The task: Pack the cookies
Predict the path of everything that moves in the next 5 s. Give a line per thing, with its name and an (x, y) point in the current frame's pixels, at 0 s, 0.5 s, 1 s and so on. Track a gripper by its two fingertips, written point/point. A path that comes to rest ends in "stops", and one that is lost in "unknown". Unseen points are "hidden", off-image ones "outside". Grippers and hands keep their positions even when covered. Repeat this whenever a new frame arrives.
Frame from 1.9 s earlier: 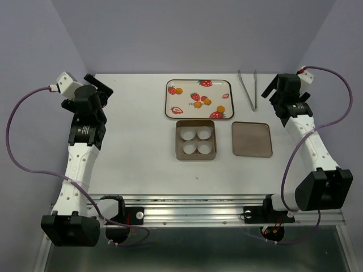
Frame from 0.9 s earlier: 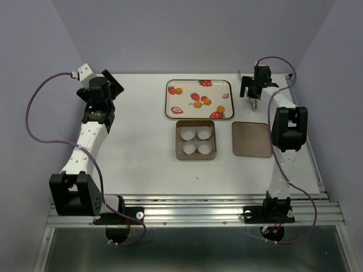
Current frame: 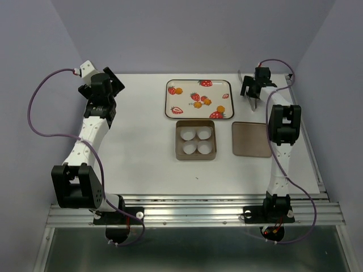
metal tongs: (251, 91) (253, 90) (257, 83) (242, 96) (232, 107) (229, 113) (229, 116) (229, 119) (229, 114) (216, 122) (215, 133)
round orange cookie: (221, 109) (221, 109) (221, 109) (221, 109) (221, 109) (221, 109) (221, 109) (222, 109) (222, 103) (205, 111) (203, 122)
robot's left gripper: (98, 93)/(114, 81) (96, 93)/(113, 81) (100, 95)/(116, 83) (107, 98)/(123, 87) (110, 102)/(125, 92) (110, 102)/(126, 92) (111, 103)/(127, 93) (112, 104)/(128, 93) (114, 103)/(129, 93) (122, 103)/(138, 95) (127, 104)/(143, 96)
robot's right gripper: (245, 94)/(261, 97) (249, 94)/(256, 96) (254, 88)/(260, 89) (244, 99)/(251, 100) (229, 110)/(238, 110) (229, 116)/(238, 115) (227, 120)/(236, 119) (228, 122)/(235, 122) (229, 117)/(236, 117) (217, 124)/(223, 123) (215, 137)/(220, 135)

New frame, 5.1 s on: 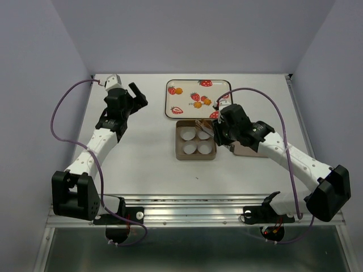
metal tongs: (215, 135) (216, 137) (216, 139) (216, 139) (216, 138) (216, 121) (219, 115) (218, 113) (215, 111) (215, 110) (218, 105)
round orange cookie: (203, 125) (203, 128) (204, 131) (204, 133) stops
flower-shaped orange cookie: (207, 102) (207, 102) (207, 102) (207, 102) (207, 102) (207, 102) (207, 102) (207, 102) (207, 102) (208, 101) (210, 95)
robot's right gripper: (215, 139)/(221, 136) (217, 141)/(223, 139) (217, 143)/(223, 140) (217, 143)/(224, 141) (217, 144)/(224, 140) (215, 125)/(224, 122) (221, 117)/(230, 115) (218, 119)/(227, 116) (216, 115)/(224, 113) (216, 114)/(223, 112) (219, 108)/(225, 106)

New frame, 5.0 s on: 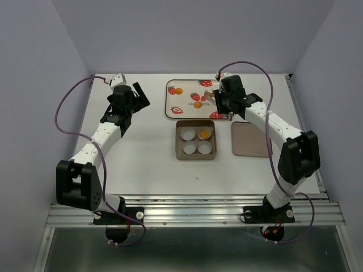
metal tongs: (218, 105) (209, 118) (204, 135) (205, 140) (204, 142) (203, 141) (204, 136) (212, 107) (208, 107) (208, 109) (208, 111)
flower-shaped orange cookie: (210, 95) (196, 105) (188, 124) (189, 131) (189, 134) stops
robot's left gripper: (129, 105)/(145, 97) (135, 107)/(151, 100) (136, 110)/(153, 103) (135, 112)/(152, 104) (135, 112)/(152, 104) (135, 111)/(152, 105) (135, 112)/(152, 105) (135, 110)/(153, 104) stops
robot's right gripper: (219, 108)/(225, 106) (211, 122)/(217, 120) (206, 140)/(211, 136) (206, 144)/(211, 141) (206, 146)/(210, 143) (204, 146)/(211, 142) (204, 141)/(212, 136) (211, 111)/(219, 108) (207, 110)/(216, 107) (209, 114)/(217, 111) (208, 116)/(215, 113)

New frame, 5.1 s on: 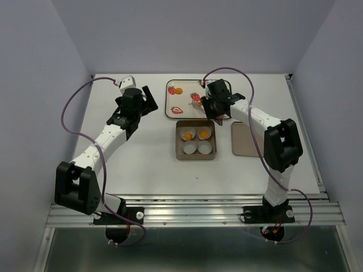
metal tongs: (208, 112) (209, 105) (214, 107) (210, 125) (217, 144) (218, 149) stops
flower-shaped orange cookie: (198, 104) (199, 97) (203, 97) (196, 112) (203, 133) (205, 139) (204, 139) (203, 141) (204, 143) stops
robot's left gripper: (136, 108)/(153, 101) (136, 109)/(154, 102) (139, 107)/(156, 101) (141, 109)/(158, 103) (144, 111)/(161, 105) stops
robot's right gripper: (209, 115)/(215, 113) (208, 106)/(214, 104) (216, 107)/(222, 105) (210, 128)/(216, 125) (218, 149)/(224, 146) (219, 153)/(225, 150) (217, 152)/(223, 149) (217, 154)/(223, 150) (218, 155)/(223, 152) (218, 156)/(225, 152) (218, 155)/(228, 151)

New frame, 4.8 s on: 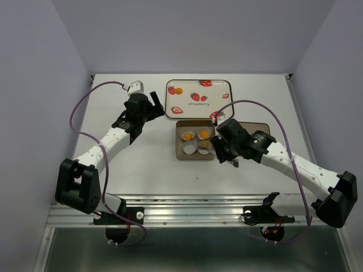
metal tongs: (219, 152) (218, 145) (205, 108) (189, 95) (187, 96) (188, 97) (198, 104) (205, 116) (197, 115) (192, 113) (192, 113)
round orange cookie: (179, 91) (179, 91) (179, 91) (179, 91) (179, 91) (179, 90) (185, 104) (185, 109) (182, 105) stops
robot's left gripper: (145, 112)/(162, 107) (145, 112)/(162, 107) (144, 112)/(161, 106) (134, 107)/(151, 100) (132, 107)/(149, 99) (131, 107)/(148, 99) (133, 108)/(150, 101) (138, 108)/(154, 101) (140, 109)/(156, 102) (139, 111)/(156, 105) (139, 112)/(156, 106)
robot's right gripper: (218, 156)/(227, 151) (219, 153)/(227, 149) (206, 115)/(213, 113) (185, 98)/(193, 94) (187, 101)/(196, 97) (190, 102)/(195, 99) (196, 102)/(201, 100) (201, 131)/(205, 128) (197, 118)/(204, 115) (191, 116)/(200, 111) (193, 116)/(198, 113)

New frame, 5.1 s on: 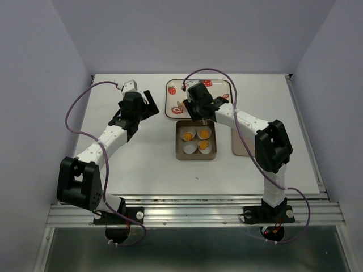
metal tongs: (192, 113) (205, 128) (210, 144) (209, 151) (213, 139) (241, 109) (258, 98) stops
round orange cookie: (181, 105) (187, 117) (190, 137) (192, 150) stops
robot's left gripper: (139, 112)/(156, 106) (141, 111)/(157, 105) (144, 112)/(160, 106) (144, 112)/(161, 106) (144, 112)/(161, 106) (145, 112)/(161, 106) (145, 112)/(162, 107) (146, 107)/(163, 102) (147, 107)/(163, 102) (146, 112)/(163, 107) (147, 113)/(164, 108)
robot's right gripper: (193, 115)/(199, 112) (206, 125)/(211, 121) (212, 155)/(217, 152) (209, 157)/(216, 152) (212, 143)/(219, 139) (237, 111)/(246, 111) (256, 99)/(263, 100) (251, 105)/(263, 105) (250, 96)/(268, 97) (224, 130)/(241, 130) (231, 136)/(237, 136)

